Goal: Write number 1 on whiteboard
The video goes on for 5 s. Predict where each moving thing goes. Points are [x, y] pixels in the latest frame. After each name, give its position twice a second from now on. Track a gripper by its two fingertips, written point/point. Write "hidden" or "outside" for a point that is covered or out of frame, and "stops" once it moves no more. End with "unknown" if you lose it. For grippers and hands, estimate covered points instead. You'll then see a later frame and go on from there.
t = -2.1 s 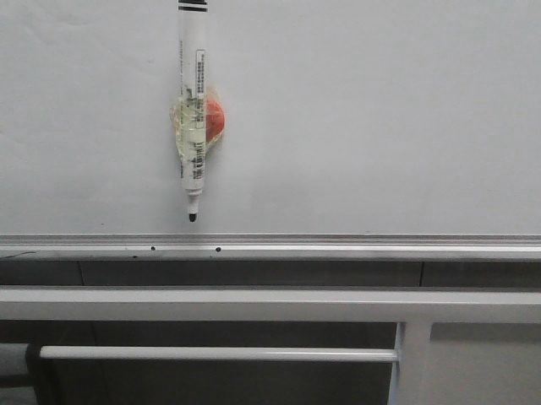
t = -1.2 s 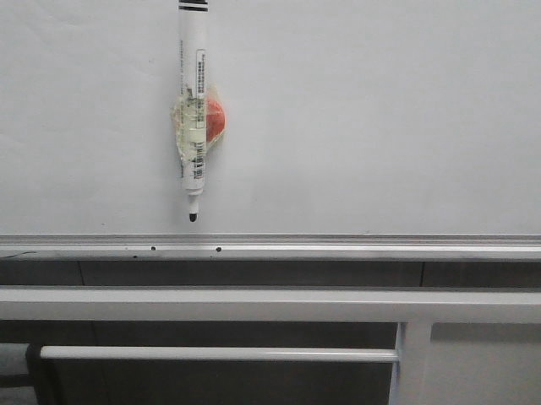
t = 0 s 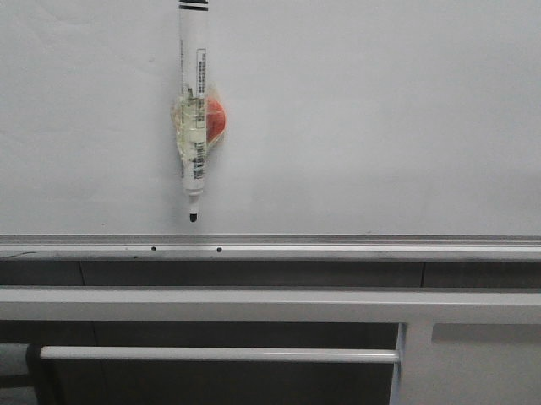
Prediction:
white marker with taped red magnet: [194, 106] [194, 106] [194, 106] [194, 106] [194, 106] [194, 106] [194, 106] [202, 105] [262, 147] [317, 151] [371, 156]
left gripper: outside outside outside [104, 176]/[34, 171] [196, 209]/[122, 204] [248, 200]/[167, 195] [249, 194]/[171, 190] [227, 192]/[200, 189] [272, 249]/[241, 236] [299, 247]/[272, 227] [326, 246]/[303, 218]

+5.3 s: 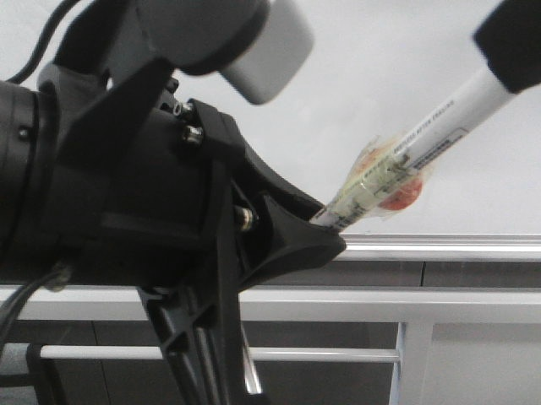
white marker with taped red magnet: [404, 159] [400, 153] [398, 137] [413, 110] [449, 39] [512, 38] [539, 0] [496, 49] [492, 102] [487, 155] [491, 219]
left gripper: [342, 245]/[322, 213] [344, 236]/[324, 205] [345, 221]/[318, 182] [340, 217]/[282, 140] [201, 131]/[137, 82] [87, 66]/[30, 50] [68, 64]/[15, 51] [66, 59]/[13, 46] [64, 54]/[12, 41] [63, 50]/[11, 37] [85, 84]/[52, 60]
right gripper: [490, 63]/[539, 89] [428, 109]/[472, 120] [405, 126]/[428, 128] [429, 96]/[448, 100] outside outside outside outside outside [501, 173]/[509, 179] outside

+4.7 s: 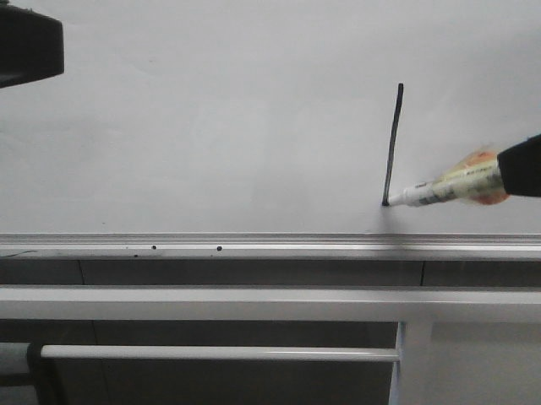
white marker with taped red magnet: [485, 176] [495, 247] [456, 235] [409, 202] [385, 167] [361, 133] [354, 123] [347, 122] [344, 115] [340, 107] [322, 84]
left gripper: [62, 48]/[10, 35] [100, 108]/[80, 76] [171, 201]/[149, 142] [241, 278]/[209, 195] [270, 252]/[233, 177] [299, 226]/[257, 159] [312, 207]/[267, 144] [312, 195]/[265, 134] [307, 187]/[271, 141] [301, 180]/[277, 148] [291, 174]/[267, 149]
right gripper: [501, 173]/[509, 179] outside outside [425, 185]/[446, 190] [396, 146]/[424, 154] [368, 107]/[403, 119] [359, 97]/[396, 111] [353, 93]/[391, 110] [348, 87]/[387, 104] [344, 81]/[383, 97] [242, 10]/[365, 52]

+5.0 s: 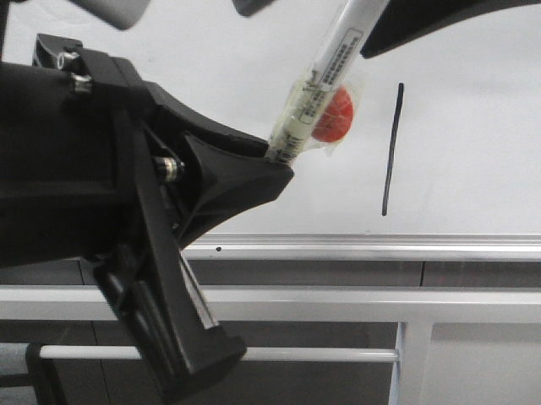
white marker with taped red magnet: [322, 84] [274, 83] [217, 82] [166, 90] [126, 98] [136, 104] [146, 111] [150, 115] stops
left gripper: [291, 174]/[267, 149] [256, 168]/[232, 150] [213, 171]/[188, 160] [181, 180]/[152, 172] [156, 188]/[125, 182] [164, 190]/[135, 182] [172, 192]/[145, 183] [169, 199]/[136, 190] [159, 210]/[114, 203] [149, 221]/[93, 215] outside
right gripper: [242, 10]/[365, 52] [270, 0]/[378, 3] outside outside outside outside outside outside outside outside outside

